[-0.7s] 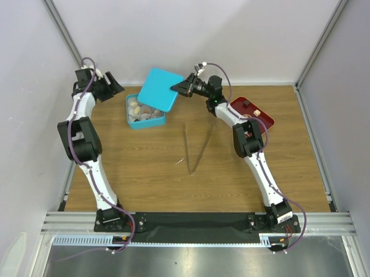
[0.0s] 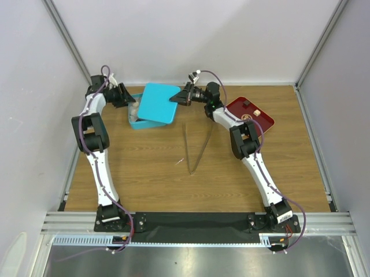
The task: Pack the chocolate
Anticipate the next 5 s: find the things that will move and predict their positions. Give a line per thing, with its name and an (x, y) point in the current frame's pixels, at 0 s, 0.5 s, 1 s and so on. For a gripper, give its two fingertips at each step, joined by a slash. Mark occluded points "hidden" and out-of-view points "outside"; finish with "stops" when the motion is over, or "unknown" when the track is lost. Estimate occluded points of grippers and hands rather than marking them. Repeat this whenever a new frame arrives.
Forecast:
blue square lid: (158, 103) (159, 107) (160, 110) (160, 112) (154, 111) (148, 112) (148, 112) (149, 111) (151, 113) (149, 115) (148, 116)
blue chocolate box: (147, 111) (147, 111) (148, 110) (148, 115) (147, 121) stops
robot's left gripper: (130, 104)/(136, 101) (129, 107)/(133, 105) (127, 109)/(131, 107) (130, 111)/(130, 111) (125, 121)/(134, 118) (115, 112)/(125, 107) (127, 114)/(134, 108) (131, 110)/(132, 109) (133, 113)/(133, 112) (131, 113)/(131, 112) (128, 115)/(129, 113)
robot's right gripper: (170, 100)/(170, 101) (171, 107)/(171, 108) (171, 109)/(171, 109) (171, 106)/(172, 106) (166, 110)/(166, 111) (160, 107)/(160, 107) (159, 107)/(159, 107) (161, 106)/(161, 108) (162, 108)/(163, 111) (164, 108)/(166, 111) (165, 109)/(167, 111)

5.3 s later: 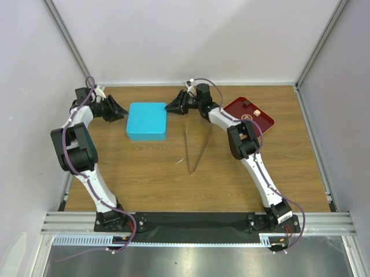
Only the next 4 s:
robot's left gripper: (124, 117)/(128, 113) (121, 117)/(126, 114) (130, 116)/(135, 114) (129, 119)/(133, 117) (129, 118)/(134, 116) (128, 124)/(132, 123) (129, 129)/(132, 128) (128, 133)/(128, 133) (127, 117)/(133, 115)

